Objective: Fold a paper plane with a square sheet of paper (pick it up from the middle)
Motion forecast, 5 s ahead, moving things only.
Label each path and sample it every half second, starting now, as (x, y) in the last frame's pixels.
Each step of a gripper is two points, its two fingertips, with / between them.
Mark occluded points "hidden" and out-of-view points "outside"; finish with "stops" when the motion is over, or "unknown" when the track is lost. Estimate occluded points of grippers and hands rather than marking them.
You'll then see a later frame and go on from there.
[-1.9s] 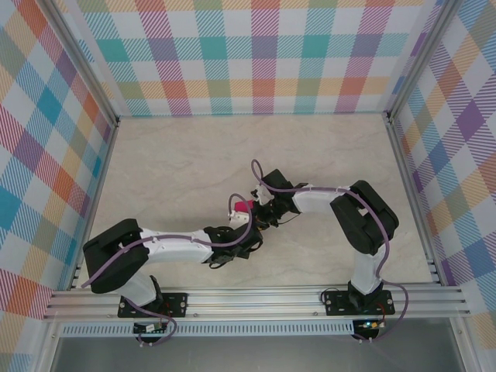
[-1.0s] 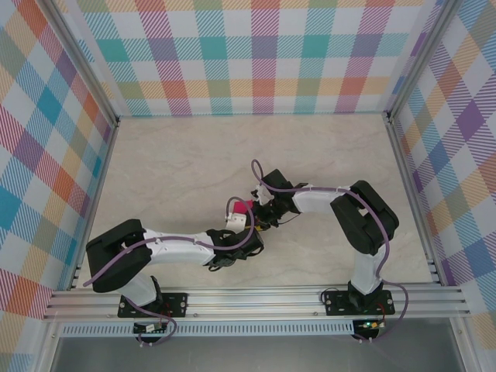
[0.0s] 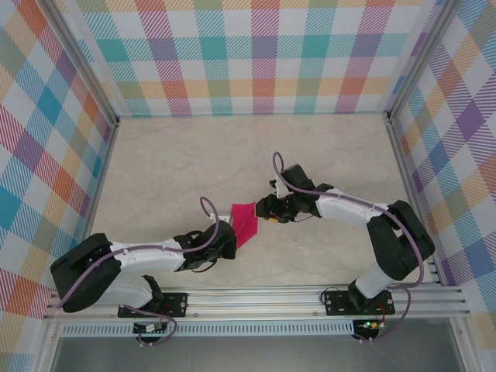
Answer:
robot's right gripper: (255, 215)/(264, 218) (253, 213)/(262, 216) (242, 219)/(252, 223) (239, 221)/(250, 224) (241, 222)/(252, 225) (241, 221)/(252, 225) (241, 221)/(253, 224) (242, 221)/(255, 225) (237, 218)/(249, 222) (241, 224)/(247, 226) (241, 224)/(245, 226)

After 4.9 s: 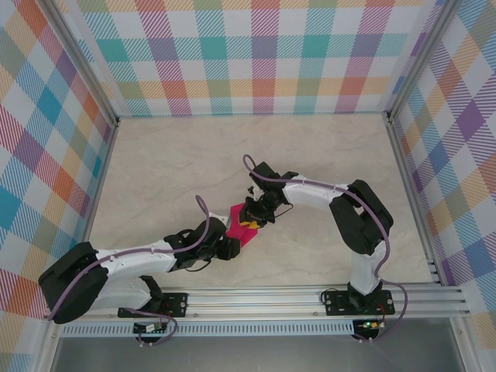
robot's right gripper: (241, 225)/(246, 226) (241, 225)/(244, 226) (241, 225)/(244, 225) (242, 225)/(242, 225) (241, 225)/(242, 225) (241, 224)/(241, 224) (241, 222)/(241, 222) (241, 221)/(241, 221) (242, 222)/(242, 222) (243, 214)/(251, 217) (248, 217)/(252, 218)

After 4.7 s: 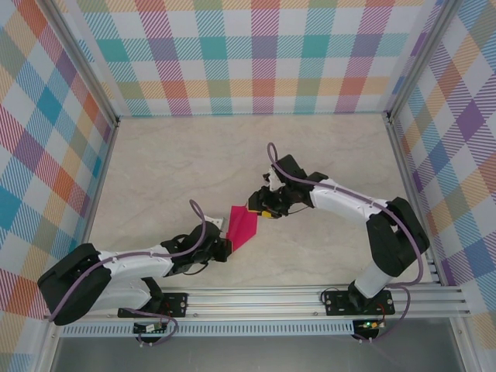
robot's left gripper: (230, 245)/(230, 245) (230, 244)/(230, 244) (231, 244)/(231, 244) (233, 243)/(233, 243) (235, 244)/(235, 244) (235, 244)/(235, 244) (233, 244)/(235, 243) (230, 246)/(232, 245) (233, 249)/(233, 249) (229, 250)/(232, 249) (237, 237)/(238, 236)
robot's right gripper: (248, 210)/(257, 214) (243, 221)/(246, 222) (235, 221)/(237, 222) (235, 222)/(237, 222) (239, 223)/(241, 223) stops

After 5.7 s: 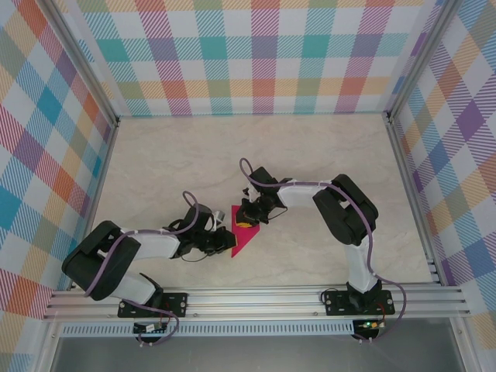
robot's left gripper: (236, 245)/(238, 244) (232, 248)/(234, 247) (238, 242)/(239, 242) (236, 251)/(238, 250) (228, 257)/(231, 256) (235, 237)/(236, 236) (240, 236)/(241, 236) stops
robot's right gripper: (237, 225)/(238, 226) (237, 225)/(238, 226) (237, 225)/(238, 226) (237, 225)/(238, 226) (237, 225)/(238, 226) (237, 225)/(238, 226) (237, 225)/(238, 226) (241, 217)/(243, 218) (242, 221)/(242, 221) (249, 214)/(250, 215) (254, 203)/(255, 203)

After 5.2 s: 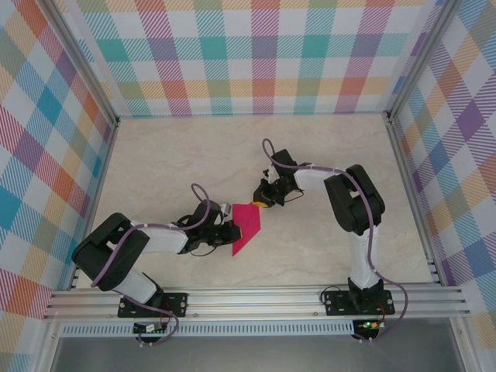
robot's left gripper: (240, 238)/(240, 238) (240, 238)/(240, 238) (240, 238)/(240, 238) (240, 238)/(240, 238) (240, 238)/(240, 238) (240, 237)/(240, 237) (239, 237)/(239, 237) (234, 237)/(238, 235) (236, 245)/(238, 243) (227, 250)/(230, 248) (238, 242)/(241, 240)
robot's right gripper: (254, 203)/(256, 203) (254, 195)/(255, 196) (244, 216)/(245, 216) (249, 207)/(250, 208) (254, 200)/(256, 201) (242, 215)/(243, 216) (241, 225)/(241, 225) stops

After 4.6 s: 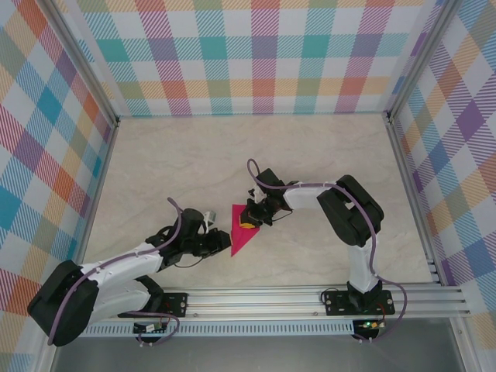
robot's left gripper: (229, 244)/(232, 243) (238, 244)/(241, 242) (237, 250)/(240, 248) (231, 261)/(236, 260) (231, 236)/(235, 235) stops
robot's right gripper: (241, 225)/(241, 225) (241, 225)/(241, 225) (242, 225)/(242, 225) (241, 225)/(242, 225) (246, 215)/(252, 217) (256, 220)/(264, 223) (254, 221)/(261, 224) (248, 221)/(256, 225) (243, 224)/(252, 229) (239, 224)/(247, 228) (240, 224)/(241, 225)

